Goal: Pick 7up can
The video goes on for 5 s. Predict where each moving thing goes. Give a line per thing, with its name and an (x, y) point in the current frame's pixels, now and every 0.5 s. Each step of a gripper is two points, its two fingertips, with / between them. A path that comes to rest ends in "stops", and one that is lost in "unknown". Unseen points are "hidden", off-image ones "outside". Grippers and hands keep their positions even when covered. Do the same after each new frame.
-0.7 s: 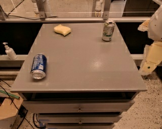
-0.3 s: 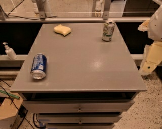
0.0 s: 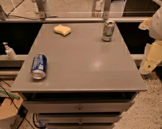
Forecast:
robot gripper with yellow fingers: (143, 72)/(140, 27) (140, 64)/(141, 19) (137, 58)/(142, 14) (135, 51)/(143, 11) (132, 45)/(144, 8) (123, 43)/(136, 10) (114, 40)/(128, 13) (107, 38)/(121, 15) (104, 37)/(118, 17) (101, 35)/(115, 19) (100, 34)/(110, 23)

